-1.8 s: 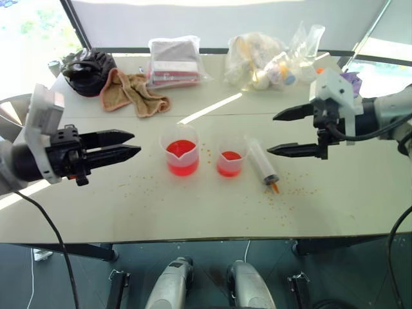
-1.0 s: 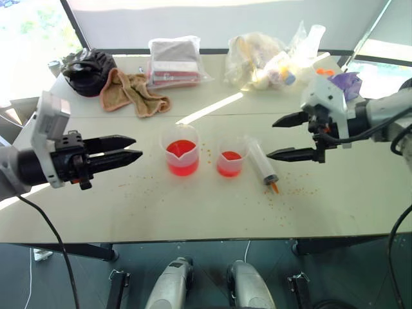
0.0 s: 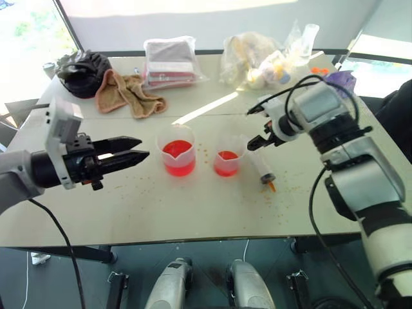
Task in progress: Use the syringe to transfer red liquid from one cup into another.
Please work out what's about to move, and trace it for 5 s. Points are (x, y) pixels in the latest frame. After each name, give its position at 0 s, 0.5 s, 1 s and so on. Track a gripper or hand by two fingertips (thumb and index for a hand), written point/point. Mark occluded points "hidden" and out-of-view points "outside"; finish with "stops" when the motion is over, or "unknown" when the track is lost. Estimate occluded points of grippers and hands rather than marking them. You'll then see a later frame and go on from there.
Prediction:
clear syringe with orange tip: (258, 160) (262, 158) (251, 76) (211, 48) (159, 98) (158, 116) (159, 118) (161, 122) (163, 126) stops
left gripper: (149, 153)/(142, 142) (147, 154)/(138, 142) (131, 121)/(122, 109) (118, 82)/(109, 70) (127, 64)/(118, 54) (145, 91)/(137, 81) (151, 105)/(144, 94) (162, 105)/(154, 95) (167, 105)/(161, 99) (168, 105)/(164, 101) (169, 102)/(166, 98)
right gripper: (248, 149)/(259, 140) (247, 154)/(261, 144) (240, 63)/(252, 55) (199, 33)/(214, 26) (142, 92)/(164, 80) (142, 113)/(162, 99) (143, 115)/(162, 102) (144, 118)/(164, 106) (146, 122)/(166, 110) (148, 124)/(168, 113) (150, 125)/(170, 114)

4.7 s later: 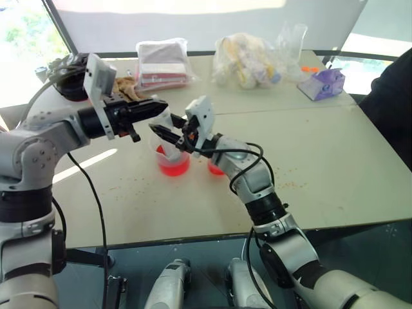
clear syringe with orange tip: (165, 129) (165, 126) (166, 123) (162, 118) (174, 84) (222, 69) (236, 100) (234, 102) (235, 106) (232, 110) (229, 115)
left gripper: (169, 105)/(165, 102) (169, 99)/(166, 96) (170, 94)/(166, 90) (164, 91)/(153, 82) (144, 97)/(133, 89) (169, 83)/(159, 74) (220, 50)/(210, 39) (232, 65)/(225, 53) (235, 66)/(233, 59) (231, 74)/(230, 68) (228, 82)/(227, 77)
right gripper: (149, 125)/(169, 114) (151, 124)/(171, 114) (152, 124)/(172, 113) (148, 120)/(167, 108) (158, 80)/(181, 70) (205, 63)/(232, 54) (221, 97)/(245, 89) (218, 99)/(243, 91) (220, 99)/(244, 91) (218, 102)/(241, 94) (215, 106)/(238, 97)
human hand: outside outside (377, 64)/(372, 68) (377, 73)/(372, 79) outside outside outside outside outside outside outside

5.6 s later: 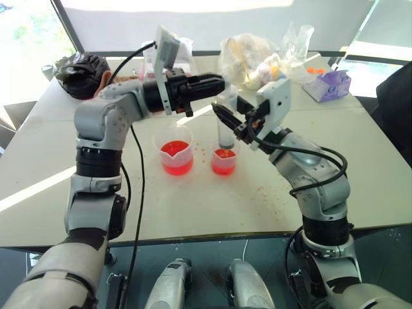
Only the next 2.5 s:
clear syringe with orange tip: (227, 115) (244, 118) (261, 127) (264, 142) (254, 156) (252, 156)
left gripper: (225, 85)/(223, 78) (213, 101)/(207, 93) (194, 118)/(186, 110) (181, 129)/(173, 120) (176, 130)/(167, 121) (159, 135)/(151, 126)
right gripper: (212, 104)/(235, 95) (229, 106)/(250, 99) (246, 116)/(261, 108) (248, 132)/(261, 125) (244, 139)/(255, 131) (261, 108)/(268, 106)

